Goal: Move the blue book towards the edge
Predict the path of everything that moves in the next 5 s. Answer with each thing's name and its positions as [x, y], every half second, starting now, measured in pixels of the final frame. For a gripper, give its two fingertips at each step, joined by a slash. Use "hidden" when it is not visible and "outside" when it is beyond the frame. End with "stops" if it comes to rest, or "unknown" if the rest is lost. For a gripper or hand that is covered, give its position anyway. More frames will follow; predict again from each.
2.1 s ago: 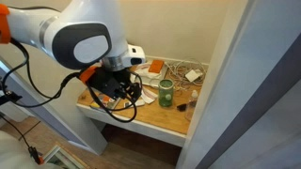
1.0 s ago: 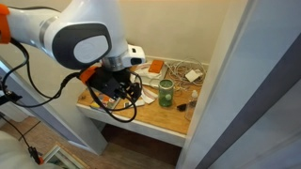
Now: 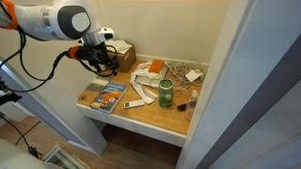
gripper: [116, 74]/[102, 72] [110, 72]/[97, 70] [110, 72]/[97, 70] [111, 74]/[98, 72] [111, 77]/[100, 76] [114, 78]/[103, 78] [116, 81]/[106, 81] [118, 82]/[108, 83] [118, 83]/[107, 85] [115, 85]/[104, 88] [115, 87]/[104, 92]

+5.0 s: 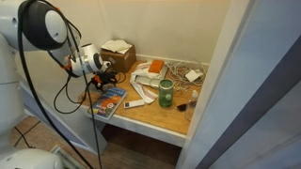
gripper: [115, 87]/[104, 92] [117, 86]/[106, 91] [118, 86]/[107, 90] [114, 90]/[102, 90] [114, 100]/[104, 96] [118, 102]/[110, 96] [117, 101]/[109, 95] [117, 100]/[109, 96] [117, 97]/[107, 94] [116, 96]/[104, 95] [116, 96]/[103, 97]

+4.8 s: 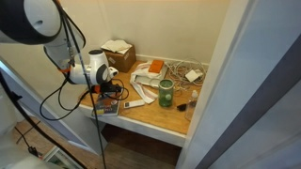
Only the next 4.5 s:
gripper: [116, 96]/[104, 96] [114, 97]/[101, 99] [112, 98]/[99, 100] [113, 99]/[100, 101] [114, 88]/[101, 90] [110, 83]/[95, 85] [109, 86]/[93, 86] [122, 93]/[108, 90] [129, 93]/[115, 90] [129, 93]/[115, 90]

